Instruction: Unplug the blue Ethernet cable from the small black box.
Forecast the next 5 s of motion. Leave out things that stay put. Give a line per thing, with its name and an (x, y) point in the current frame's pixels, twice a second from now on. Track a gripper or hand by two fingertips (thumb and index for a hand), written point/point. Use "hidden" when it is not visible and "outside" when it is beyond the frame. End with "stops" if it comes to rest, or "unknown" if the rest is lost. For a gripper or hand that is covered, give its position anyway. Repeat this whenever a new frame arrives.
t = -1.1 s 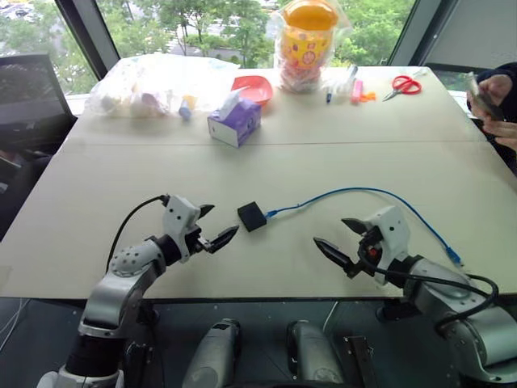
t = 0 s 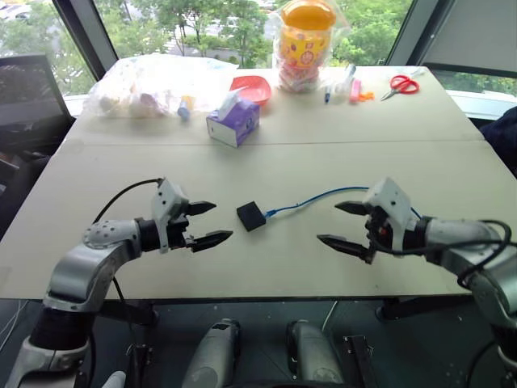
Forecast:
small black box: (251, 217) (250, 217) (244, 215) (244, 197) (261, 143) (254, 159) (250, 166) (245, 173) (248, 180) (251, 186) (251, 190)
blue Ethernet cable: (372, 200) (371, 200) (366, 200) (365, 197) (371, 187) (367, 196) (366, 199) (365, 202) (367, 205) (367, 209) (369, 211)
smartphone: hidden hidden hidden (511, 91) (510, 92) (508, 97) (508, 99) (508, 99) (508, 102) (504, 104) (503, 106)
left gripper: (217, 205)/(233, 232) (213, 190)/(230, 216) (204, 192)/(224, 217) (205, 184)/(225, 208) (227, 159)/(244, 179) (243, 154)/(256, 168) (253, 161)/(256, 170) (249, 167)/(252, 177) (252, 173)/(255, 184) (255, 179)/(257, 190) (255, 184)/(257, 195)
right gripper: (334, 205)/(317, 236) (305, 194)/(301, 226) (275, 198)/(274, 222) (265, 197)/(263, 203) (285, 149)/(283, 154) (280, 160)/(278, 166) (276, 165)/(272, 176) (272, 168)/(260, 199) (270, 184)/(261, 200) (269, 191)/(263, 203) (272, 196)/(266, 205)
human hand on the left: outside outside outside (510, 96)/(502, 106) (509, 98)/(498, 106) (510, 101)/(499, 111) (511, 102)/(499, 112) (511, 102)/(500, 112) (511, 104)/(500, 114) (509, 104)/(495, 116) (508, 104)/(493, 117)

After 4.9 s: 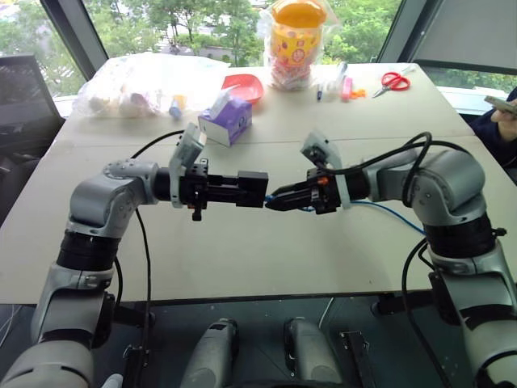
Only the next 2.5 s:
small black box: (252, 189) (247, 194) (242, 199) (241, 200) (261, 179) (255, 185)
blue Ethernet cable: (368, 211) (376, 211) (384, 212) (407, 198) stops
left gripper: (256, 183)/(258, 194) (252, 187)/(253, 199) (247, 191)/(248, 204) (244, 194)/(247, 205) (258, 175)/(267, 183) (251, 179)/(268, 200)
right gripper: (270, 195)/(264, 205) (279, 199)/(273, 208) (287, 203)/(282, 211) (313, 165)/(309, 170) (338, 158)/(316, 164) (340, 191)/(316, 198)
human hand on the left: (507, 103)/(493, 117) (509, 105)/(495, 118) (510, 106)/(498, 118) stops

